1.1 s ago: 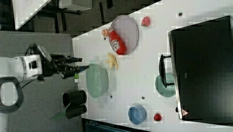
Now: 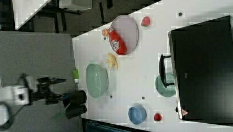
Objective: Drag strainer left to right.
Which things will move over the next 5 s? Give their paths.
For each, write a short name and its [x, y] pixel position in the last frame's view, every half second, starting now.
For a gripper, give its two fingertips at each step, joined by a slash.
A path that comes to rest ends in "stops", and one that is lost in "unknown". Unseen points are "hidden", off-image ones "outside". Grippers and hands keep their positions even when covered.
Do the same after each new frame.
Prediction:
green oval strainer: [97, 80] [97, 80] [98, 80] [100, 80] [102, 80] [111, 80] [122, 79] [131, 78] [139, 77] [143, 77] [144, 77]
black robot gripper: [66, 80]/[70, 95] [79, 82]/[82, 95] [90, 82]/[91, 94] [96, 78]/[98, 92] [103, 75]/[104, 89] [114, 72]/[115, 88] [126, 70]/[126, 87] [138, 68]/[138, 86] [148, 66]/[148, 85] [145, 66]/[146, 84] [121, 68]/[127, 84]

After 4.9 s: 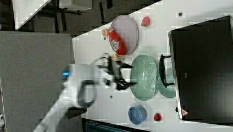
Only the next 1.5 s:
black robot gripper: [133, 67]/[137, 83] [87, 69]/[95, 87] [83, 74]/[92, 90] [80, 78]/[88, 94]

